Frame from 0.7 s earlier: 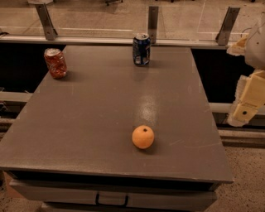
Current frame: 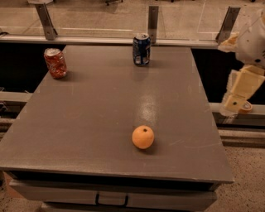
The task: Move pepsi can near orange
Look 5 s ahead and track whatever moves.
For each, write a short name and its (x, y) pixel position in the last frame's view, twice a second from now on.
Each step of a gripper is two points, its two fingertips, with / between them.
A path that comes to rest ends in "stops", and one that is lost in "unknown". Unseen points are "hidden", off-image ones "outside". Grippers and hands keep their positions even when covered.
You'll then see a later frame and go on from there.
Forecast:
robot gripper with tan fingers: (225, 113)/(219, 48) (199, 97)/(201, 41) (172, 82)/(183, 35) (167, 80)/(180, 34) (155, 73)/(170, 32) (140, 66)/(157, 31) (133, 62)/(146, 36) (131, 57)/(138, 41) (131, 53)/(135, 42) (131, 52)/(135, 41) (131, 52)/(135, 40)

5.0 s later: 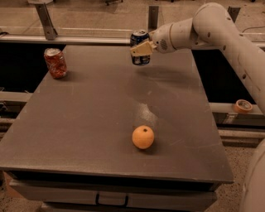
blue pepsi can: (140, 48) (142, 50) (143, 50) (146, 51) (151, 57) (159, 72) (161, 83) (160, 93) (159, 102) (159, 104) (159, 105)
robot gripper with tan fingers: (131, 52)/(135, 40) (133, 55)/(136, 42) (133, 56)/(137, 42) (135, 57)/(139, 42) (140, 63)/(144, 46) (147, 80)/(152, 61) (150, 91)/(154, 71) (149, 100)/(154, 80) (149, 109)/(153, 89) (149, 117)/(155, 88) (153, 124)/(162, 85)

